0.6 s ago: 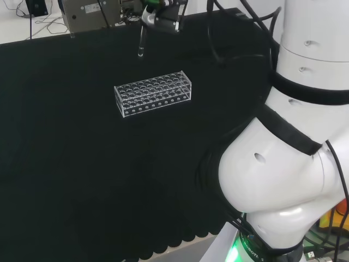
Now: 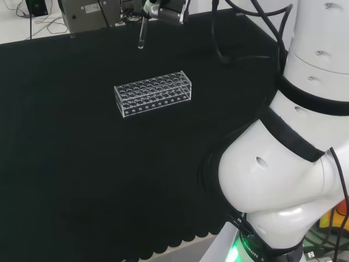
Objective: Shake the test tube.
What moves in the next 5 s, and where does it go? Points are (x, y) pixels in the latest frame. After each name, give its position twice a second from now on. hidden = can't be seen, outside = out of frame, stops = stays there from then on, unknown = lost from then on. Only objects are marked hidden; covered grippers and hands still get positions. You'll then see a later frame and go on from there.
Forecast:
clear glass test tube: (144, 29) (128, 30) (111, 31) (134, 34) (178, 28) (187, 26) (173, 30) (141, 38) (121, 39) (134, 38) (158, 32)
robot's hand: (155, 17) (133, 19) (116, 19) (144, 21) (188, 16) (199, 11) (182, 18) (150, 27) (129, 27) (140, 26) (164, 20)

